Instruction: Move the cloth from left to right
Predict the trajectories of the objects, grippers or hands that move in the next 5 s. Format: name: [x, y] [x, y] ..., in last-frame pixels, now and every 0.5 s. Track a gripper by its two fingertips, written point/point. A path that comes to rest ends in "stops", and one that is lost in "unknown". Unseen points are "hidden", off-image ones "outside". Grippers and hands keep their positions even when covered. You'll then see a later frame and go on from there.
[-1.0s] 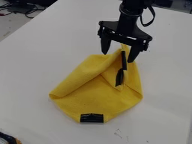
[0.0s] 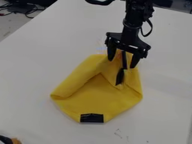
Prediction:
yellow cloth with black tape: [100, 87] [100, 87] [100, 87] [100, 87] [100, 87] [100, 87] [100, 87] [104, 85] [111, 82] [119, 83] [122, 83]
black robot gripper: [110, 61]/[132, 68] [109, 57]/[129, 64] [110, 57]/[131, 66] [118, 58]/[140, 67] [118, 59]/[140, 66] [114, 64]/[135, 71] [119, 67]/[130, 72] [128, 62]/[134, 65] [140, 55]/[146, 57] [149, 59]/[159, 63] [146, 57]/[169, 65]

